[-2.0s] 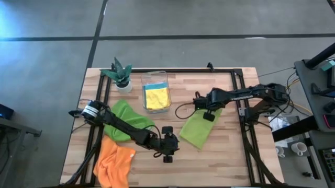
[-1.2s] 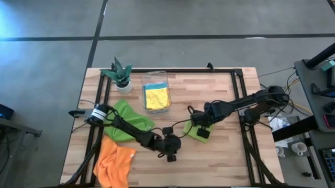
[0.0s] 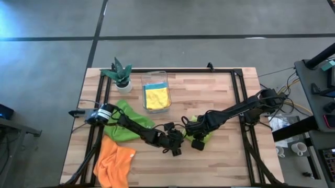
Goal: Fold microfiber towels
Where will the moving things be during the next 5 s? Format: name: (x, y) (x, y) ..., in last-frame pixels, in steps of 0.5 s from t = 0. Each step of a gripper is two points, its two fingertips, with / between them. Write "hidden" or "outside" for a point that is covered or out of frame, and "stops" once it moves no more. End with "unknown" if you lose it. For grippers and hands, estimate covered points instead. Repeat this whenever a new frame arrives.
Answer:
lime microfiber towel: (198, 131) (197, 132) (196, 132) (193, 136) (189, 144) (189, 146) (189, 149) (189, 146) (189, 142) (190, 138) (193, 140)
robot's left gripper: (181, 134)/(183, 139) (181, 134)/(183, 140) (187, 130)/(189, 136) (183, 128)/(185, 133) (180, 144)/(181, 150) (184, 143)/(185, 149) (181, 150)/(182, 155) (180, 156)/(180, 162) (186, 148)/(186, 154) (188, 125)/(188, 131) (183, 136)/(184, 141)
robot's right gripper: (196, 137)/(196, 137) (195, 139)/(196, 136) (204, 126)/(207, 119) (204, 129)/(206, 123) (192, 151)/(191, 144) (191, 164)/(189, 156) (192, 155)/(192, 148) (193, 158)/(191, 152) (200, 151)/(198, 145) (193, 153)/(193, 148) (209, 154)/(208, 150)

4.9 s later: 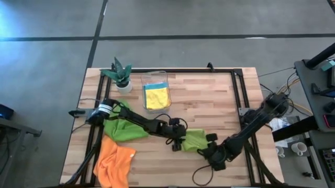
lime microfiber towel: (194, 140) (193, 142) (188, 143) (187, 142) (185, 142) (183, 142) (184, 142) (185, 143) (184, 143) (182, 138) (178, 120)
robot's left gripper: (183, 134)/(184, 139) (187, 136)/(187, 142) (183, 142)/(183, 148) (180, 141)/(181, 147) (176, 142)/(176, 148) (178, 149)/(179, 155) (175, 129)/(178, 133) (175, 127)/(178, 131) (177, 132)/(180, 135) (178, 133)/(178, 133) (184, 112)/(184, 112)
robot's right gripper: (208, 155)/(207, 151) (195, 136)/(195, 134) (187, 133)/(187, 133) (186, 135)/(186, 135) (187, 147)/(187, 147) (190, 145)/(190, 145) (192, 143)/(192, 141) (193, 140)/(193, 135) (196, 140)/(196, 133) (197, 140)/(197, 133) (200, 144)/(199, 137)

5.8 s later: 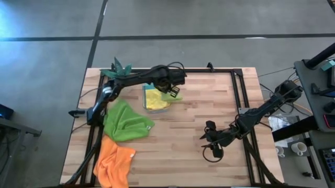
lime microfiber towel: (171, 92) (162, 93) (157, 98) stops
green microfiber towel: (126, 123) (126, 123) (126, 123) (126, 123) (126, 123) (126, 123) (126, 123) (128, 123) (136, 127) (144, 130) (150, 134)
robot's left gripper: (162, 88)/(162, 88) (152, 91)/(152, 91) (149, 95)/(150, 95) (146, 88)/(150, 90) (157, 90)/(158, 90) (150, 94)/(150, 94) (148, 86)/(150, 87) (149, 127)/(150, 131) (134, 127)/(135, 129) (153, 137)/(154, 140) (180, 139)/(180, 142)
robot's right gripper: (202, 146)/(200, 140) (202, 146)/(200, 140) (202, 146)/(200, 139) (201, 147)/(200, 140) (199, 146)/(198, 139) (198, 146)/(198, 139) (199, 146)/(198, 139) (197, 143)/(196, 137) (192, 141)/(191, 134) (190, 144)/(189, 138) (190, 146)/(189, 140)

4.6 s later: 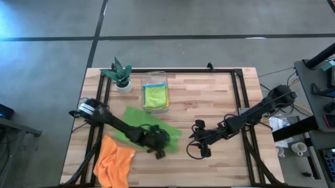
green microfiber towel: (146, 131) (151, 134) (159, 134) (182, 139) (185, 140) (193, 144) (198, 143) (203, 143) (204, 142) stops
robot's left gripper: (165, 141)/(165, 144) (174, 139)/(174, 142) (154, 137)/(155, 140) (166, 148)/(166, 151) (171, 151)/(172, 154) (169, 144)/(169, 147) (168, 138)/(168, 142) (171, 139)/(171, 143) (167, 144)/(167, 147) (164, 156)/(164, 159) (172, 152)/(172, 156)
robot's right gripper: (190, 144)/(189, 138) (188, 147)/(187, 141) (181, 144)/(181, 138) (207, 154)/(207, 148) (194, 145)/(193, 139) (203, 158)/(203, 152) (194, 137)/(194, 131) (200, 122)/(199, 117) (206, 143)/(206, 137) (201, 146)/(200, 139) (205, 137)/(204, 131)

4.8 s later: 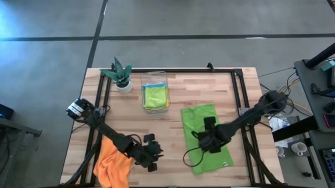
green microfiber towel: (205, 139) (205, 139) (205, 139) (204, 139) (204, 139) (202, 139) (202, 139) (202, 139) (202, 139) (200, 140) (196, 142)
robot's left gripper: (163, 152)/(164, 155) (187, 146)/(187, 149) (196, 135)/(197, 139) (186, 135)/(186, 138) (190, 136)/(191, 139) (174, 140)/(175, 143) (184, 137)/(184, 141) (171, 143)/(172, 146) (175, 136)/(176, 139) (188, 152)/(188, 155) (166, 156)/(166, 160)
robot's right gripper: (207, 136)/(206, 130) (208, 135)/(208, 129) (209, 136)/(209, 131) (210, 136)/(210, 131) (210, 136)/(210, 130) (210, 136)/(210, 130) (210, 135)/(210, 130) (212, 136)/(212, 130) (212, 138)/(212, 132) stops

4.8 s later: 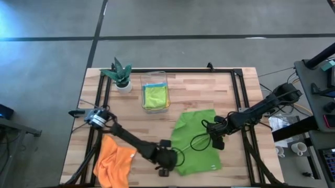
robot's left gripper: (172, 158)/(172, 162) (175, 151)/(175, 154) (182, 127)/(184, 130) (171, 118)/(173, 121) (179, 160)/(179, 164) (180, 167)/(179, 171) (174, 166)/(172, 172) (178, 171)/(178, 171) stops
robot's right gripper: (212, 139)/(213, 134) (210, 137)/(211, 131) (195, 141)/(195, 135) (199, 151)/(198, 145) (213, 171)/(210, 165) (225, 179)/(224, 171) (223, 175)/(222, 167) (225, 174)/(223, 168) (225, 167)/(225, 167) (228, 161)/(228, 161) (229, 170)/(229, 170)

